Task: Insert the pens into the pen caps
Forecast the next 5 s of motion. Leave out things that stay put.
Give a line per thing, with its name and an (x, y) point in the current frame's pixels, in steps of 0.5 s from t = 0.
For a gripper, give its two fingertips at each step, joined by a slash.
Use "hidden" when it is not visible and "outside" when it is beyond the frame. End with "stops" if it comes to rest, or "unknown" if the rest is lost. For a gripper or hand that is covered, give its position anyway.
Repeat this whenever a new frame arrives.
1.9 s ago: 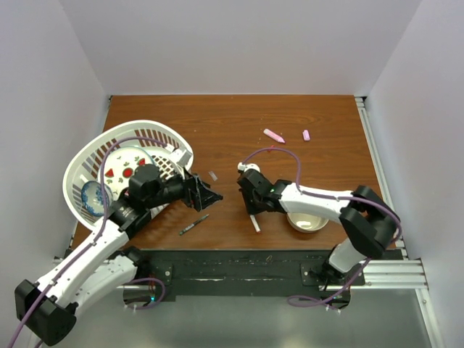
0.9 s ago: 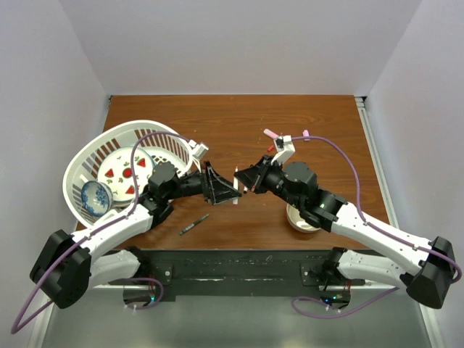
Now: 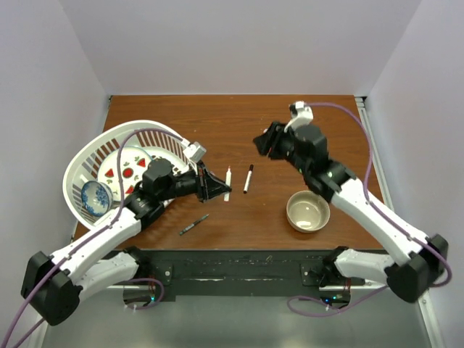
white pen with red tip: (228, 183) (213, 182) stops
robot's left gripper: (230, 187)/(231, 187) (215, 184)/(215, 185) stops
robot's right gripper: (254, 140)/(264, 140) (264, 136)/(270, 135) (264, 139)/(268, 138) (268, 146)/(271, 145) (274, 153)/(278, 152) (271, 158)/(278, 154) (272, 162)/(278, 156) (273, 160)/(279, 153) (273, 154)/(279, 147) (273, 155)/(278, 149) (275, 156)/(279, 151)

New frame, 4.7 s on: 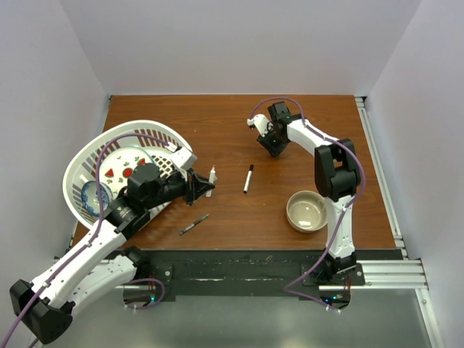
white pen with red tip: (211, 181) (211, 181) (210, 181) (210, 181) (210, 181) (211, 181) (217, 182) (233, 185) (245, 186) (249, 186) (249, 186)
red pen cap: hidden hidden hidden hidden (279, 162) (278, 162) (274, 165) (270, 169) (261, 156) (255, 155) (252, 160)
robot's left gripper: (213, 183)/(213, 183) (213, 183)/(213, 183) (212, 183)/(212, 183) (212, 183)/(212, 183) (212, 183)/(212, 183) (212, 183)/(213, 183) (217, 185)/(217, 185) (235, 190)/(235, 190) (248, 190)/(249, 190) (252, 190)/(252, 190) (252, 191)/(253, 191)
robot's right gripper: (274, 154)/(277, 150) (274, 160)/(279, 155) (275, 167)/(281, 161) (276, 165)/(282, 160) (275, 164)/(281, 159) (276, 161)/(277, 160) (272, 164)/(272, 164) (273, 170)/(273, 170) (260, 158)/(260, 158) (255, 157)/(255, 157) (251, 162)/(251, 162)

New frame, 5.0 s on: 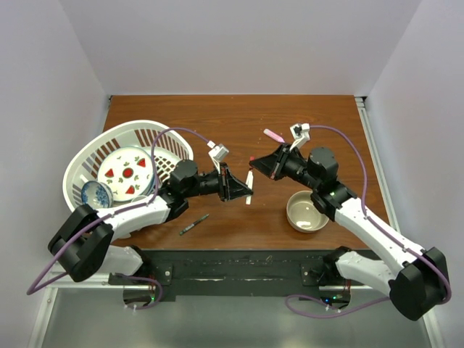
white pen with red tip: (249, 186) (249, 188) (249, 186) (248, 184) (247, 185) (246, 189) (245, 193) (245, 195) stops
red pen cap: (252, 160) (252, 164) (251, 165) (250, 166) (249, 168) (248, 172) (247, 177) (248, 180) stops
robot's left gripper: (252, 191)/(253, 191) (253, 192)/(253, 192) (252, 192)/(252, 192) (252, 193)/(252, 194) (249, 186)/(249, 186) (247, 194)/(247, 194) (247, 196)/(247, 196) (247, 199)/(247, 199) stops
robot's right gripper: (251, 162)/(251, 162) (251, 166)/(251, 166) (251, 170)/(251, 170) (251, 175)/(253, 175) (245, 176)/(255, 174) (242, 170)/(249, 167) (244, 170)/(245, 169) (245, 176)/(245, 176) (249, 181)/(249, 181) stops

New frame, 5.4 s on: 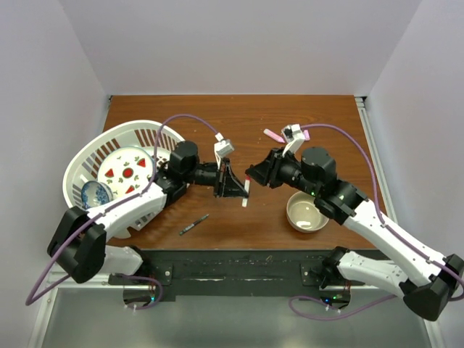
white pen with red tip: (246, 190) (239, 164) (235, 173) (236, 177) (238, 180) stops
red pen cap: (248, 175) (241, 150) (238, 160) (240, 166) (244, 170) stops
robot's left gripper: (248, 192)/(248, 193) (240, 168)/(240, 168) (234, 177)/(234, 177) (234, 179)/(238, 180) (231, 166)/(244, 170) (202, 162)/(222, 175) (191, 164)/(212, 178) (190, 163)/(211, 177) (189, 163)/(211, 176) (185, 158)/(207, 172) (187, 159)/(209, 174)
robot's right gripper: (246, 172)/(250, 171) (260, 165)/(282, 164) (272, 173)/(296, 173) (269, 177)/(294, 175) (277, 150)/(301, 151) (267, 129)/(285, 132) (260, 123)/(275, 127) (255, 133)/(268, 135) (261, 151)/(274, 151) (265, 132)/(279, 128) (266, 144)/(277, 139)

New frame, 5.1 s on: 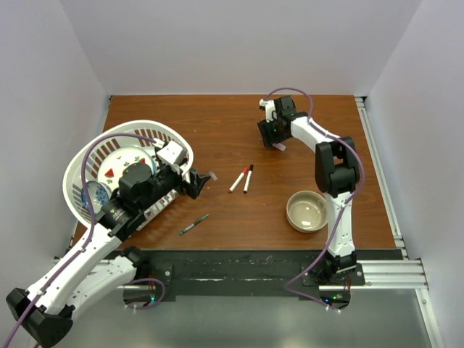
pink highlighter: (276, 144) (270, 147) (265, 149) (257, 148) (248, 158) (247, 162) (247, 161) (247, 164) (255, 208) (257, 210) hidden
robot's left gripper: (187, 159)/(209, 174) (188, 160)/(209, 175) (204, 162)/(220, 173) (226, 159)/(240, 168) (239, 160)/(250, 166) (247, 162)/(249, 164) (249, 161)/(250, 162) (247, 162)/(248, 163) (249, 169)/(249, 169) (241, 180)/(251, 189) (251, 201)/(258, 215)
robot's right gripper: (265, 145)/(276, 140) (264, 143)/(268, 141) (266, 156)/(271, 155) (255, 140)/(259, 141) (246, 149)/(250, 150) (246, 155)/(250, 156) (248, 154)/(253, 155) (249, 154)/(250, 154) (249, 152)/(249, 152) (274, 159)/(279, 160) (299, 146)/(307, 148)

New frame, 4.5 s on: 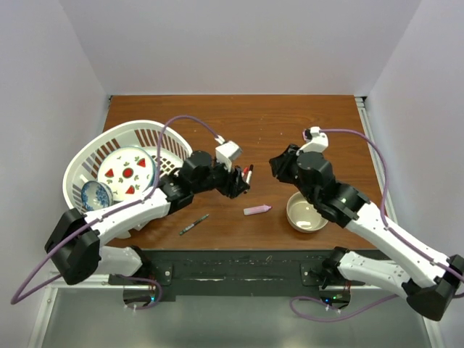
pink highlighter: (257, 210) hidden hidden (257, 210) (260, 190) (262, 184) (262, 182) (261, 176) (253, 177) (248, 175) (229, 170)
robot's left gripper: (240, 177)/(249, 186) (250, 200)/(257, 214) (254, 206)/(258, 216) (255, 209)/(256, 212) (255, 194)/(257, 197) (262, 182)/(265, 185) (260, 181)/(264, 185) (248, 175)/(254, 186) (254, 188)/(257, 196) (254, 188)/(255, 191) (230, 179)/(233, 181)
robot's right gripper: (271, 159)/(276, 160) (297, 146)/(305, 148) (311, 147)/(319, 149) (303, 152)/(314, 155) (286, 173)/(302, 179) (266, 172)/(278, 177) (264, 172)/(265, 172) (257, 169)/(258, 168) (252, 171)/(252, 170) (245, 175)/(249, 168) (271, 141)/(288, 140)

